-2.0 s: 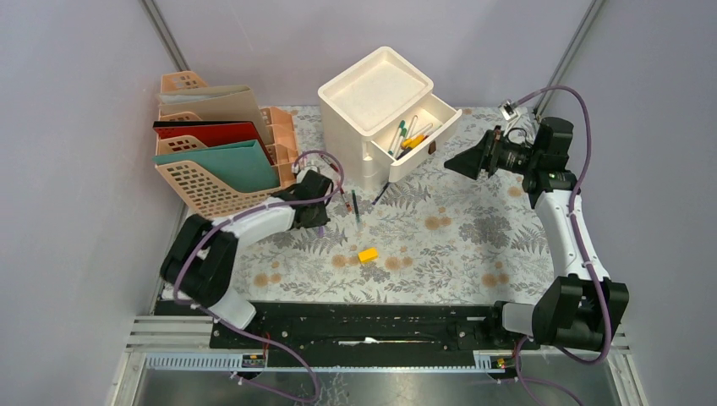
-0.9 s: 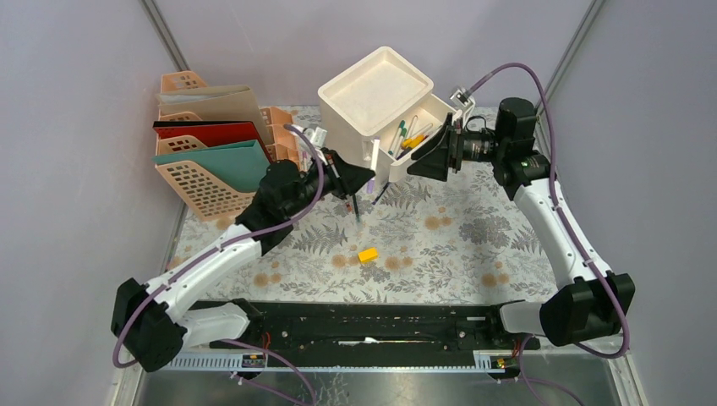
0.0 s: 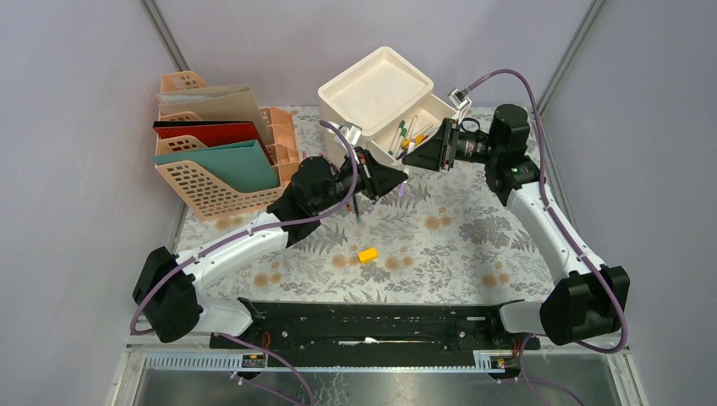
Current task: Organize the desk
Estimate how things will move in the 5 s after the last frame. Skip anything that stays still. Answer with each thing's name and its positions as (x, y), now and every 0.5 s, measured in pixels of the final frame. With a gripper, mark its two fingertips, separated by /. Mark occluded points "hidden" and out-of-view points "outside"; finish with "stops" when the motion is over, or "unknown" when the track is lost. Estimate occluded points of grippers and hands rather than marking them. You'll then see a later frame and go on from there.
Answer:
white marker with purple cap: (407, 169) (406, 169) (411, 144) (414, 134) stops
robot's left gripper: (405, 173)/(407, 174) (393, 170)/(407, 174) (327, 158)/(357, 165) (303, 169)/(334, 168) (308, 181)/(336, 173) (315, 185)/(342, 178) (322, 191)/(335, 189) (322, 183)/(331, 181) (320, 181)/(327, 180) (319, 187)/(326, 186) (322, 188)/(325, 188)
robot's right gripper: (402, 159)/(404, 157) (401, 159)/(401, 159) (406, 132)/(406, 132) (420, 116)/(420, 116) (414, 116)/(417, 116) (416, 114)/(435, 112) (450, 153)/(465, 144) (452, 165)/(467, 155) stops

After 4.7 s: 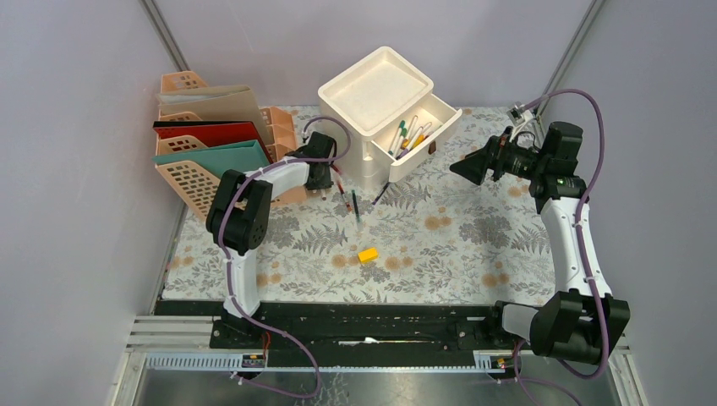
white marker with brown cap: (322, 184) (325, 195) (333, 190) (349, 175) (392, 171) (408, 172) (419, 165) (421, 145) (424, 124) (428, 119) (432, 119)
robot's left gripper: (319, 187)/(325, 187) (324, 196)/(327, 196) (325, 200)/(328, 200) (345, 180)/(347, 181) (393, 176)/(395, 177) (413, 179)/(415, 180) (417, 178)/(419, 179) (371, 166)/(395, 172) (325, 171)/(351, 163) (323, 181)/(351, 174) (321, 176)/(351, 171)
robot's right gripper: (451, 166)/(465, 157) (451, 165)/(464, 156) (450, 166)/(460, 156) (428, 180)/(432, 168) (421, 172)/(421, 164) (413, 171)/(413, 166) (412, 167)/(412, 167) (411, 148)/(411, 147) (423, 114)/(424, 115) (415, 112)/(433, 121) (444, 146)/(454, 142)

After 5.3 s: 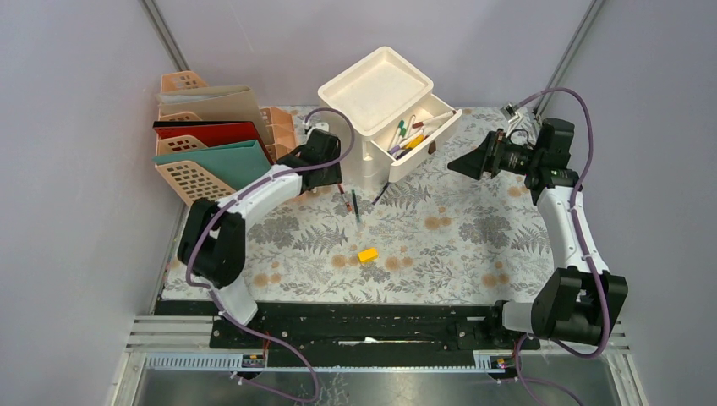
robot's left gripper: (322, 178)/(336, 176) (312, 171)/(321, 170) (305, 160)/(311, 159) (311, 164)/(318, 164) (329, 159)/(334, 157) (346, 157)/(351, 154) (319, 147)/(329, 145) (312, 163)/(321, 162) (313, 175)/(322, 174) (312, 176)/(322, 175) (307, 170)/(318, 169)

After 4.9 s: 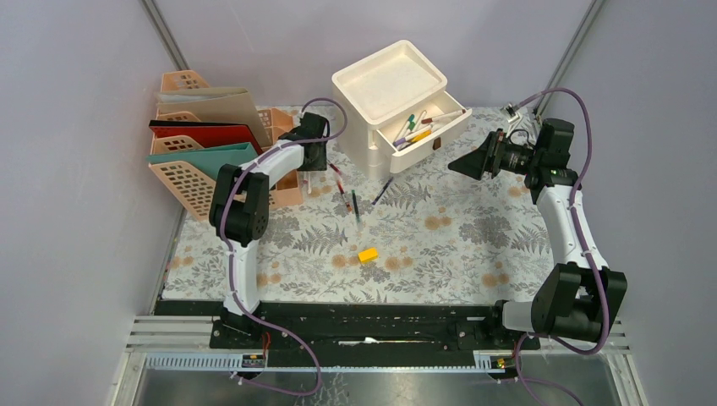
all-white marker: (309, 177) (309, 177) (310, 178) (311, 180) (316, 191) (345, 198) (446, 221) hidden hidden hidden hidden
robot's left gripper: (307, 169)/(319, 169) (307, 174)/(316, 173) (306, 174)/(316, 174) (308, 178)/(313, 178) (316, 195)/(316, 195) (332, 195)/(332, 195) (372, 192)/(372, 192) (389, 192)/(389, 192) (379, 193)/(380, 194) (357, 186)/(376, 190) (343, 181)/(370, 186)
robot's right gripper: (450, 164)/(458, 159) (450, 164)/(458, 159) (449, 164)/(458, 159) (449, 164)/(458, 160) (449, 167)/(456, 161) (444, 183)/(446, 170) (409, 194)/(410, 178) (412, 182)/(418, 171) (423, 186)/(433, 174) (452, 191)/(473, 179) (554, 225)/(572, 219)

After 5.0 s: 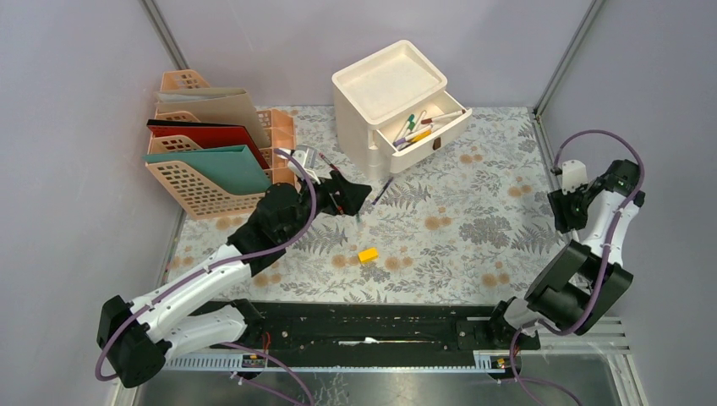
all-white marker: hidden hidden hidden hidden hidden hidden hidden hidden hidden (472, 149) (452, 125)
robot's left gripper: (343, 182)/(370, 186) (346, 184)/(373, 188) (348, 185)/(374, 189) (348, 185)/(375, 189) (350, 184)/(376, 188) (350, 184)/(377, 188) (351, 184)/(377, 188) (351, 184)/(378, 188) (356, 172)/(378, 174) (350, 176)/(373, 178) (326, 177)/(352, 177)
robot's right gripper: (556, 227)/(573, 221) (580, 241)/(587, 238) (582, 245)/(586, 243) (580, 248)/(585, 246) (579, 249)/(585, 247) (580, 251)/(584, 249) (583, 248)/(583, 248) (584, 234)/(584, 234) (538, 202)/(538, 202) (471, 149)/(471, 149) (438, 100)/(438, 100)

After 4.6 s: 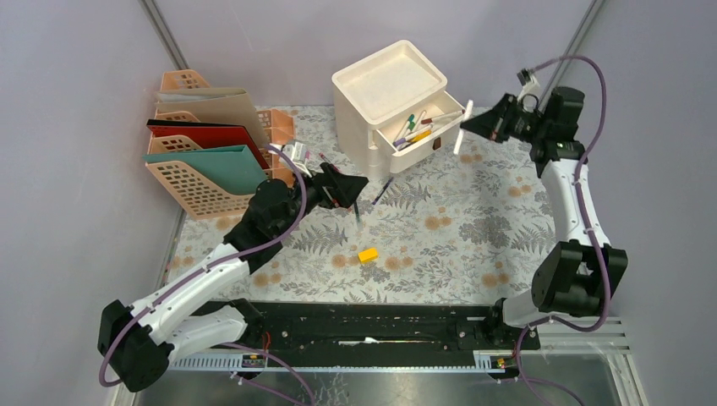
all-white marker: (463, 127) (448, 125) (437, 124) stops
white marker with pink cap: (305, 166) (305, 166) (305, 166) hidden hidden (305, 170) (308, 175) (312, 181) (328, 198) (347, 211) (378, 224)
robot's left gripper: (343, 175)/(366, 177) (321, 179)/(347, 176) (321, 188)/(349, 182) (330, 191)/(358, 181) (315, 172)/(336, 164) (301, 160)/(320, 159) (299, 166)/(313, 166) (310, 181)/(313, 181) (315, 207)/(318, 207) (335, 218)/(338, 218) (377, 232)/(379, 232)
robot's right gripper: (462, 125)/(462, 125) (432, 106)/(436, 110) (425, 103)/(446, 107) (457, 161)/(477, 151) (456, 188)/(475, 180) (457, 189)/(476, 181) (457, 189)/(476, 181) (457, 189)/(475, 181) (432, 216)/(441, 202) (406, 226)/(414, 222) (400, 215)/(403, 224)

